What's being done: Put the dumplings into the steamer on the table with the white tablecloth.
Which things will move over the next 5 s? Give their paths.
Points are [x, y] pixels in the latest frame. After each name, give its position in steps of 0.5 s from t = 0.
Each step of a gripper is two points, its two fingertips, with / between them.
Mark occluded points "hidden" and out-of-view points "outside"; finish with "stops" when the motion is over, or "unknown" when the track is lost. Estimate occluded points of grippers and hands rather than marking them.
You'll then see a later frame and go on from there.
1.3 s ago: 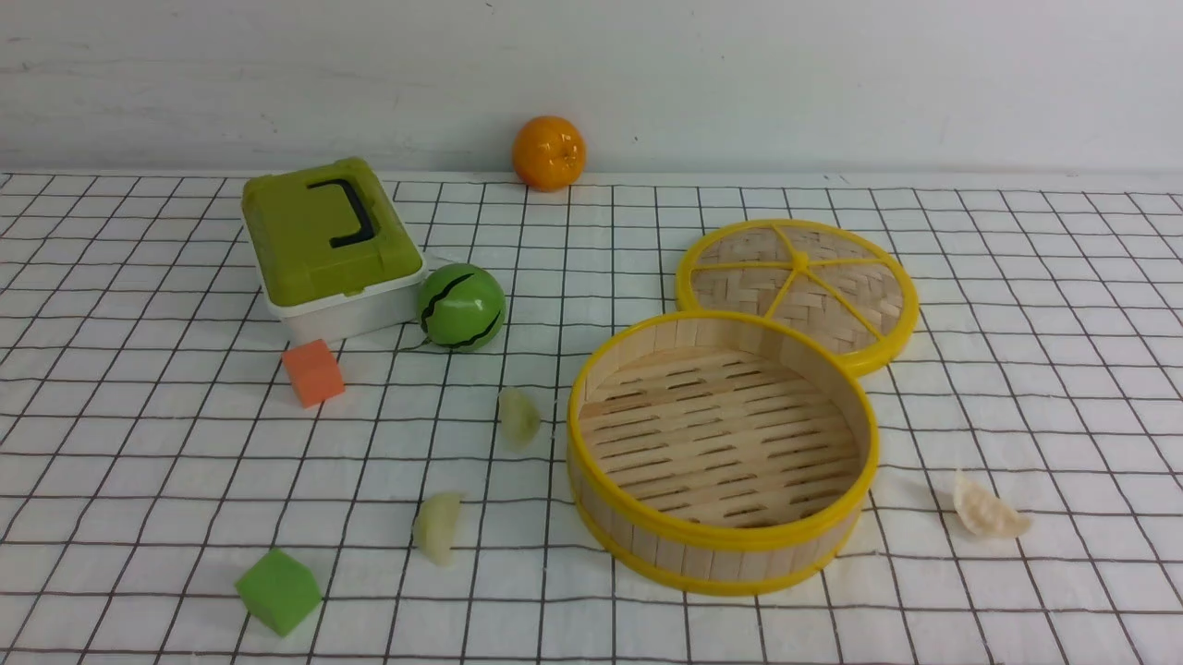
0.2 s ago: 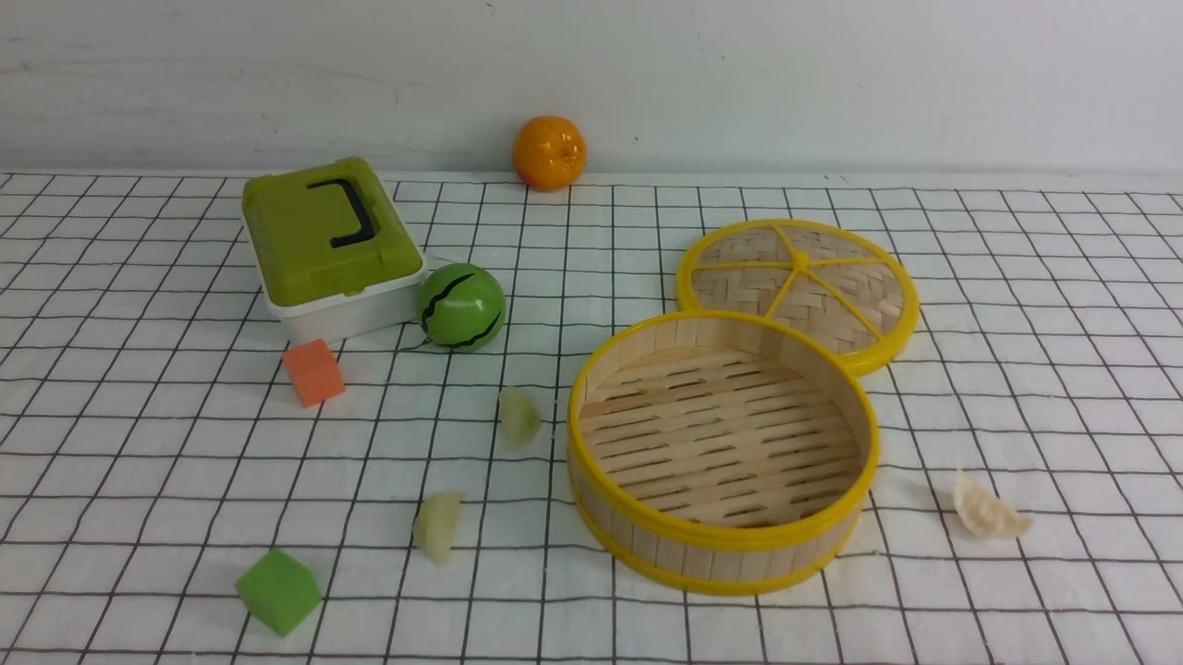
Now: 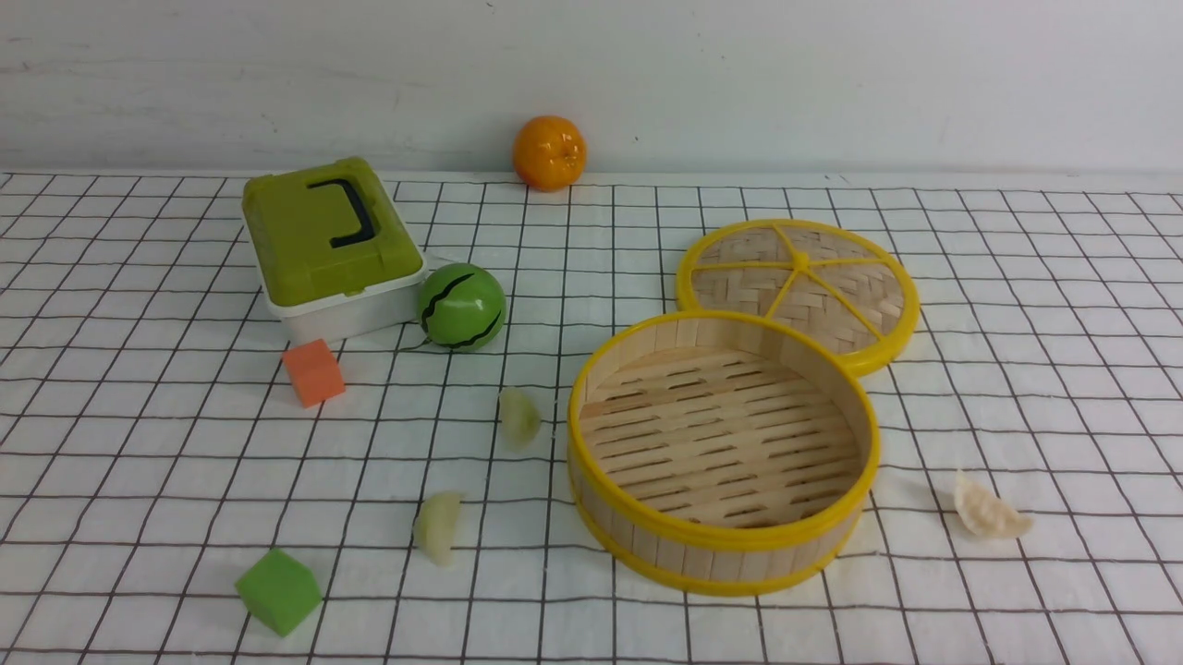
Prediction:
pale green dumpling: [438, 526] [438, 526] [438, 526] [438, 526] [438, 526] [438, 526] [438, 526] [438, 526] [466, 446] [628, 385] [731, 405]
robot's left gripper: outside outside outside outside outside [146, 454]/[199, 455] [398, 489]/[456, 496] [407, 498]/[461, 499] [431, 487]/[466, 489] [646, 336]/[684, 343] [724, 399]/[757, 404]
robot's right gripper: outside outside outside outside outside [1123, 385]/[1123, 385] outside outside outside outside outside

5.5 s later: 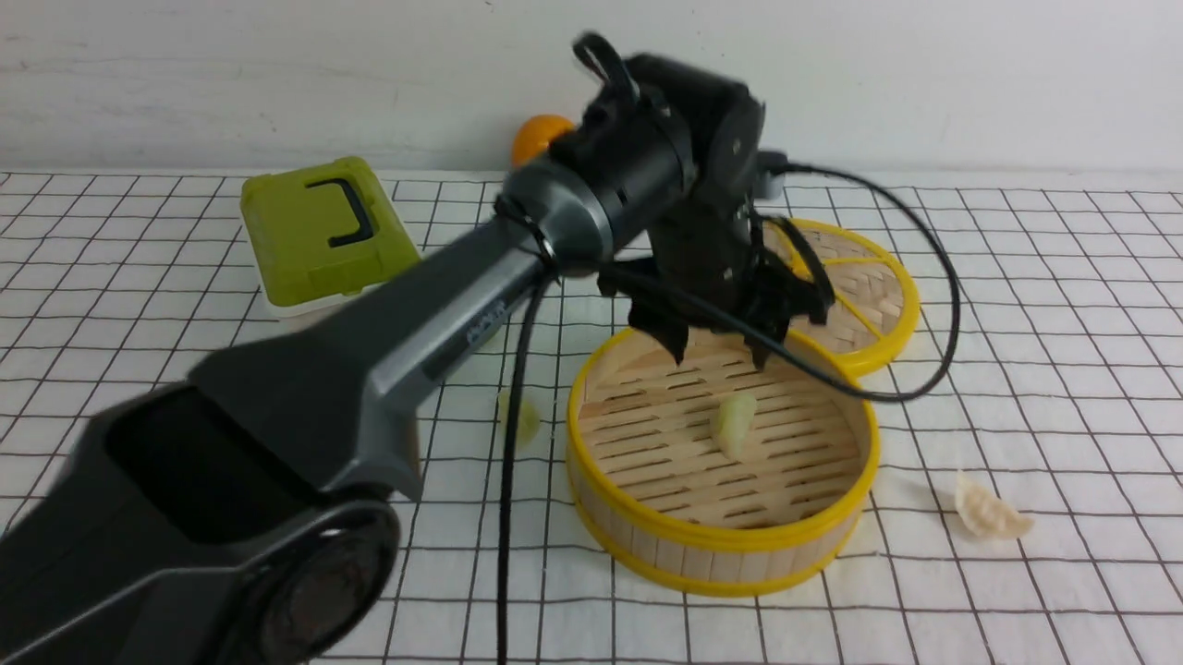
pale green dumpling: [518, 417] [518, 417] [518, 417] [512, 386] [529, 374] [580, 391] [632, 407] [653, 414] stops
robot's left gripper: [688, 349]/[758, 360] [410, 254]/[492, 257] [449, 375]/[519, 375] [487, 429]/[525, 426] [594, 292]/[629, 296] [632, 421]/[663, 427] [623, 400]/[676, 410] [452, 155]/[535, 173] [189, 578]/[266, 613] outside outside
robot's right gripper: outside outside outside outside outside outside outside [1075, 521]/[1133, 499] [966, 506]/[1034, 480] [943, 526]/[992, 505] [920, 405]/[947, 393]

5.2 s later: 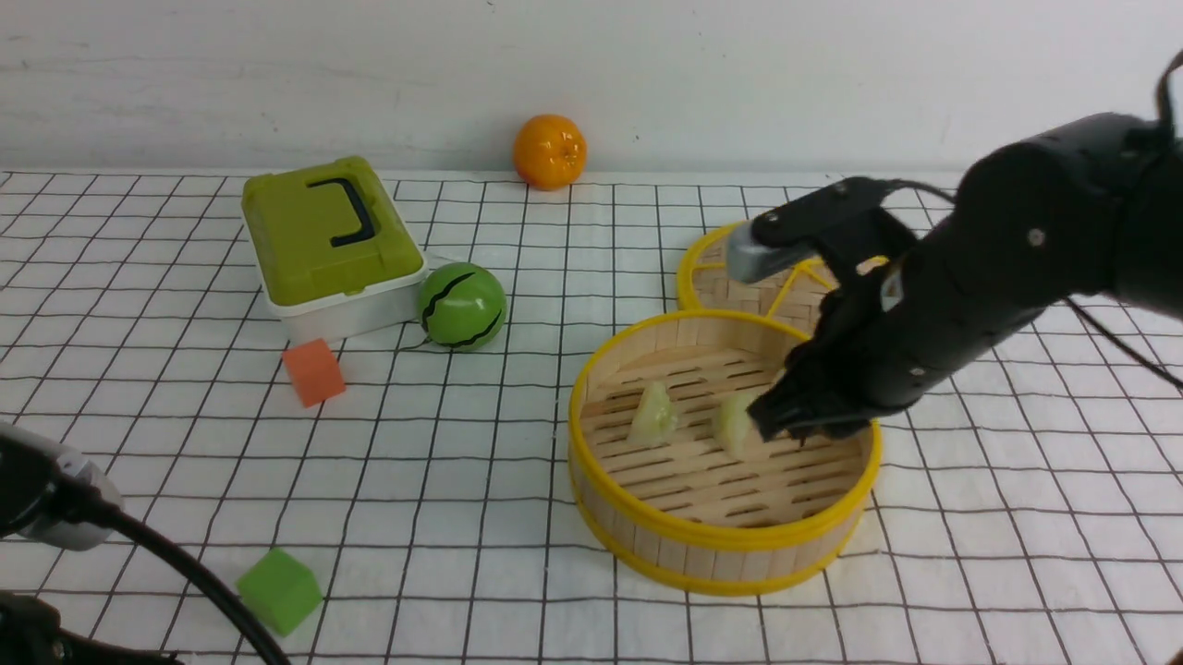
robot's right gripper: [802, 415]/[826, 402] [707, 487]/[747, 467] [782, 371]/[819, 356] [1043, 309]/[1048, 306] [1162, 399]/[1169, 394] [1154, 457]/[1154, 456] outside outside stops

